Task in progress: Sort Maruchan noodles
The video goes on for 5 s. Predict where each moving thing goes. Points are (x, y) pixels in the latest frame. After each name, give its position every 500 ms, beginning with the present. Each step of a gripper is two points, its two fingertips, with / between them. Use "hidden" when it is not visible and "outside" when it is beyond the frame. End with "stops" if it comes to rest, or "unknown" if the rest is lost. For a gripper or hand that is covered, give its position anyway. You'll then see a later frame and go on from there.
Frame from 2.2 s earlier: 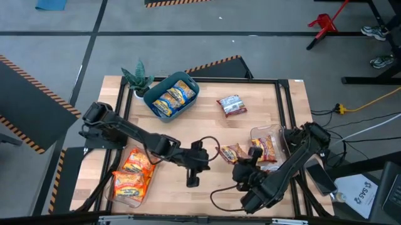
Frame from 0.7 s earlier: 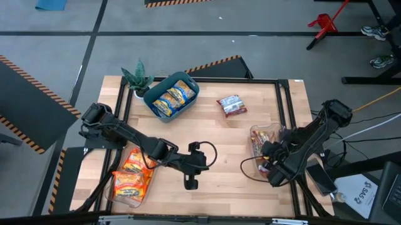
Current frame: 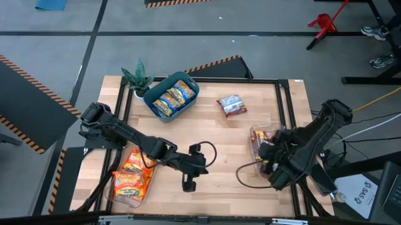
dark red and white noodle packet: (232, 106) (232, 106) (232, 106) (232, 106) (234, 105) (236, 103) hidden (247, 132) (263, 147) (268, 155) (268, 151)
robot's left gripper: (208, 173)/(208, 173) (198, 160)/(198, 161) (191, 158)/(191, 158) (190, 155)/(190, 155) (190, 155)/(190, 155) (190, 154)/(190, 154) (189, 156)/(189, 156) stops
robot's right gripper: (260, 149)/(265, 139) (226, 119)/(230, 110) (219, 119)/(222, 110) (221, 117)/(224, 106) (224, 114)/(228, 104) (226, 111)/(227, 111) (221, 116)/(221, 116) (247, 131)/(247, 131) (267, 143)/(267, 143) (269, 148)/(269, 148) (272, 142)/(272, 142)

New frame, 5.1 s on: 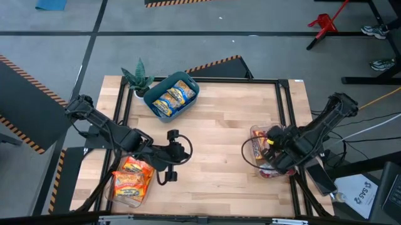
dark red and white noodle packet: (268, 150) (264, 143) (262, 145) (261, 146) (260, 145) (263, 143) (265, 142) (267, 140) stops
robot's right gripper: (270, 139)/(270, 139) (267, 133)/(270, 130) (275, 136)/(280, 132) (268, 128)/(272, 125) (250, 143)/(252, 139) (246, 156)/(249, 152) (266, 141)/(269, 138) (267, 138)/(272, 135) (267, 135)/(271, 132) (273, 136)/(273, 136) (259, 131)/(259, 131)

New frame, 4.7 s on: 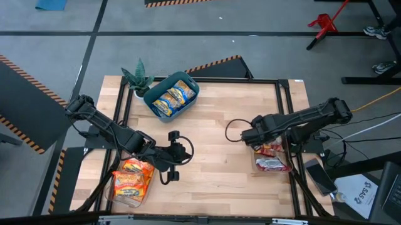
robot's left gripper: (192, 156)/(192, 156) (191, 158)/(191, 158) (191, 159)/(191, 159) (191, 159)/(191, 159) (191, 159)/(191, 159) (191, 158)/(191, 158) (191, 159)/(191, 159) (196, 157)/(196, 157) (220, 170)/(220, 170) (242, 136)/(242, 136) (255, 133)/(255, 133)
robot's right gripper: (268, 136)/(268, 136) (260, 131)/(260, 131) (269, 133)/(269, 132) (266, 136)/(268, 135) (265, 131)/(269, 129) (250, 126)/(250, 125) (263, 134)/(263, 134) (262, 129)/(262, 129) (248, 122)/(248, 122) (259, 122)/(259, 122) (258, 123)/(258, 123)

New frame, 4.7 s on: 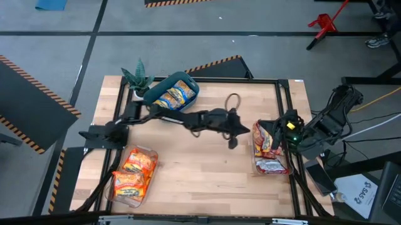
robot's left gripper: (250, 132)/(250, 132) (261, 134)/(261, 134) (263, 141)/(263, 141) (236, 150)/(236, 150) (216, 167)/(216, 167) (205, 173)/(205, 173) (203, 174)/(203, 174) (203, 174)/(203, 174) (202, 173)/(202, 173) (203, 164)/(203, 164) (205, 160)/(205, 160)
robot's right gripper: (259, 123)/(259, 123) (257, 124)/(257, 124) (256, 128)/(256, 128) (264, 132)/(264, 132) (257, 147)/(261, 143) (248, 147)/(256, 142) (253, 146)/(258, 144) (261, 143)/(261, 143) (270, 149)/(270, 149) (285, 161)/(285, 161) (281, 163)/(286, 160)

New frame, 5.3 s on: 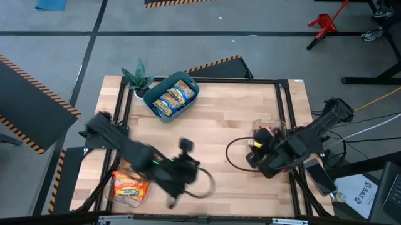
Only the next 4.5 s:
robot's left gripper: (201, 162)/(201, 162) (169, 137)/(169, 137) (134, 113)/(134, 113) (141, 129)/(141, 129) (151, 149)/(151, 149) (153, 146)/(153, 146) stops
robot's right gripper: (250, 146)/(255, 142) (251, 136)/(252, 128) (282, 111)/(280, 105) (271, 133)/(268, 127) (262, 150)/(259, 144) (259, 150)/(257, 145) stops

